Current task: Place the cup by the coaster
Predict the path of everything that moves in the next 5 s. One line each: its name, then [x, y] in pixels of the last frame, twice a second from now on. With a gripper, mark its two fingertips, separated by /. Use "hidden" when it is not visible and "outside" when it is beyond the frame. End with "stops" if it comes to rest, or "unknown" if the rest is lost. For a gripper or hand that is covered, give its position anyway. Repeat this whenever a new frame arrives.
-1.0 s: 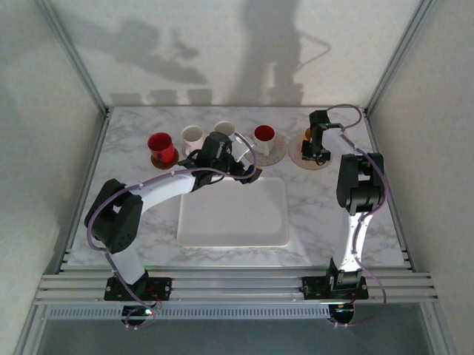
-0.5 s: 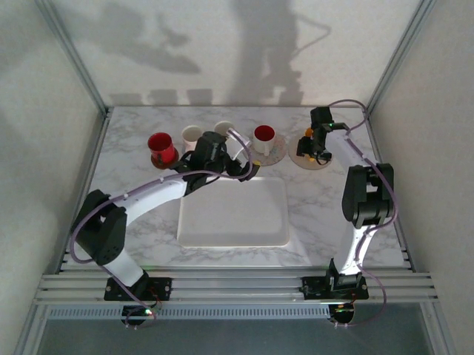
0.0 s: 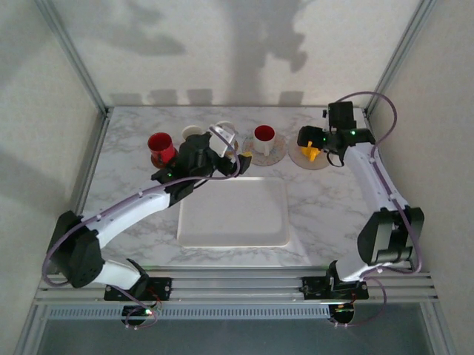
robot's left gripper: [225, 138]/[248, 153] [182, 143]/[211, 151] [133, 164]/[164, 161] [122, 179]/[151, 171] [118, 185]/[145, 174] [120, 182]/[147, 174] [128, 171]/[154, 167] [132, 167]/[158, 165] [130, 166]/[156, 162] [127, 171]/[153, 166] [127, 171]/[152, 166]
robot's right gripper: [304, 139]/[330, 145] [311, 144]/[338, 149] [310, 167]/[336, 172] [317, 182]/[343, 187] [321, 181]/[348, 187] [319, 176]/[345, 182] [314, 173]/[340, 177] stops

